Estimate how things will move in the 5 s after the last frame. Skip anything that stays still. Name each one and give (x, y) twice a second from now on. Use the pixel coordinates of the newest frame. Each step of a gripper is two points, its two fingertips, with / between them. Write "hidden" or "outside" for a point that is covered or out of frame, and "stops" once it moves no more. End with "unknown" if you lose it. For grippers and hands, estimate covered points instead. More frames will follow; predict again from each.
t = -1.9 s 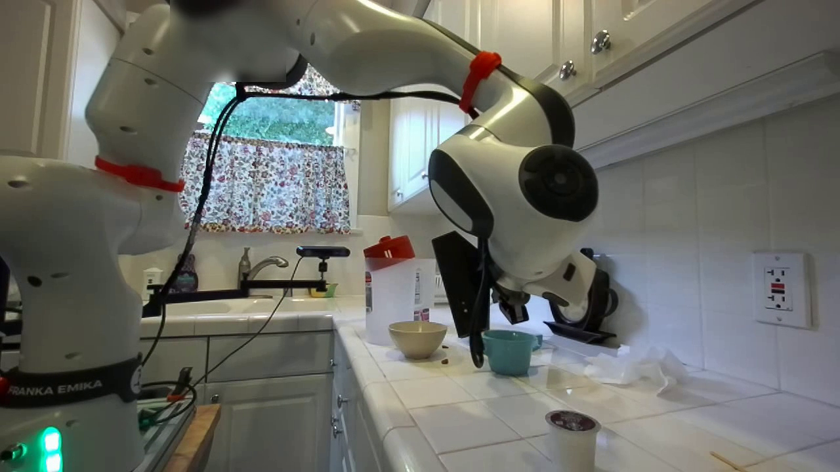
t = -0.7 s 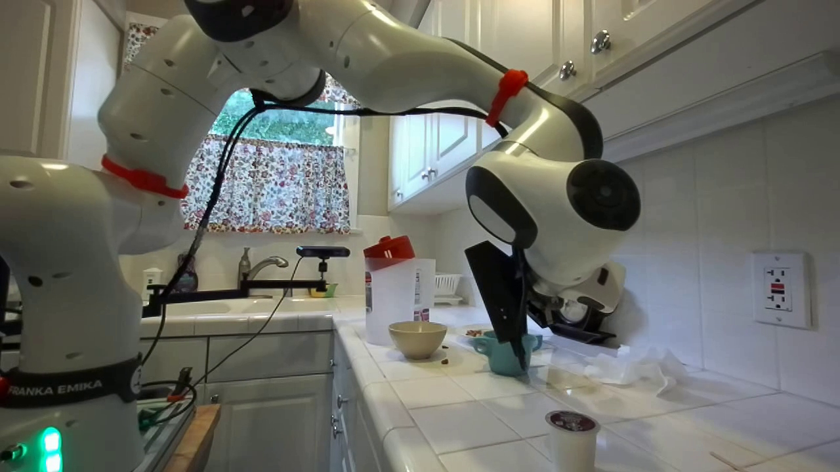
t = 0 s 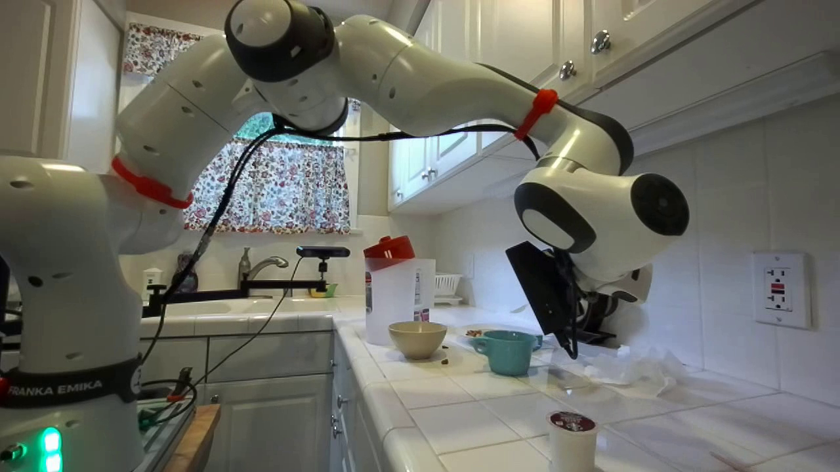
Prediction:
white plastic spoon: (509, 326) (509, 326) (509, 326) (509, 326) (509, 326) (509, 326) (509, 326) (509, 326) (507, 326) (518, 321) (532, 314)
gripper: (540, 300)/(539, 299) (544, 309)/(543, 308) (545, 317)/(545, 316) (549, 322)/(548, 321) (560, 318)/(559, 317) (549, 322)/(548, 322) (532, 325)/(531, 324) (524, 328)/(524, 327) (517, 328)/(517, 327) (526, 321)/(525, 320) (546, 313)/(546, 312)

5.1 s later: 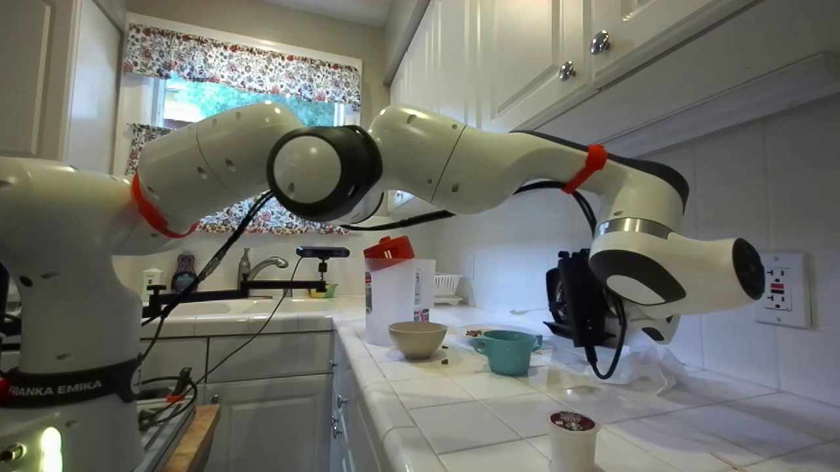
white plastic spoon: (535, 312) (540, 313) (544, 315) (547, 316) (539, 318) (527, 314) (514, 309) (513, 308) (516, 305) (520, 304) (529, 307)
gripper: (551, 312)/(550, 311) (559, 311)/(559, 310) (557, 311)/(556, 310) (567, 318)/(566, 317) (560, 322)/(559, 320) (546, 316)/(545, 315) (531, 311)/(530, 309) (528, 310)/(528, 308) (531, 305)/(530, 303) (537, 302)/(537, 301) (546, 303)/(545, 302)

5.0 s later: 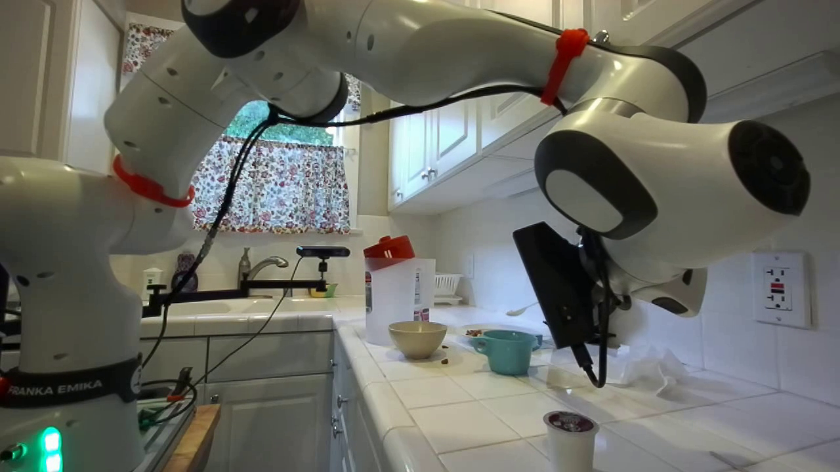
white plastic spoon: (529, 307) (532, 310) (530, 311) (528, 314) (526, 317) (525, 318) (525, 319) (521, 318) (503, 317) (480, 323) (471, 323)
gripper: (546, 303)/(545, 302) (548, 305)/(548, 303) (547, 303)/(546, 301) (544, 302)/(544, 301) (543, 302)/(542, 301) (541, 299)/(540, 298) (539, 299)/(538, 298) (537, 298)/(536, 297) (515, 300)/(514, 298) (492, 312)/(491, 310) (479, 305)/(478, 304)

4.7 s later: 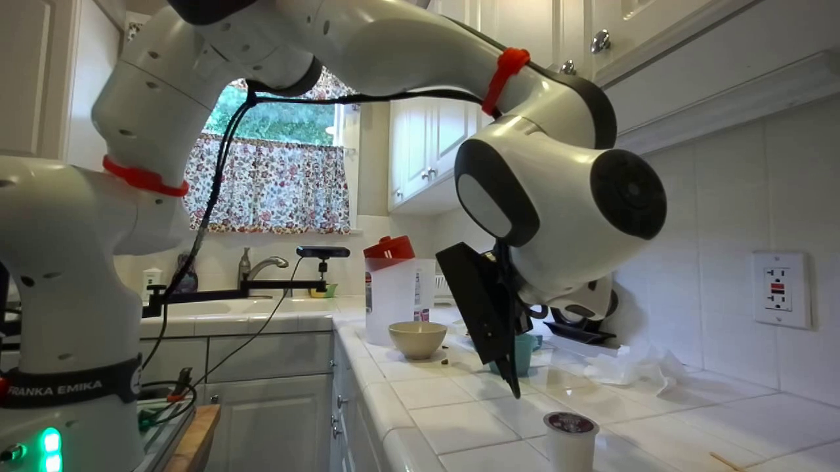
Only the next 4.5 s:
white plastic spoon: (472, 324) (469, 323) (460, 319) (449, 319) (439, 319) (434, 319) (438, 323) stops
gripper: (484, 309)/(483, 308) (475, 304)/(474, 303) (466, 308)/(466, 307) (467, 308)/(466, 306) (459, 305)/(458, 304) (448, 306)/(447, 305) (455, 313)/(440, 297) (492, 312)/(458, 281) (508, 314)/(467, 288) (469, 292)/(436, 272)

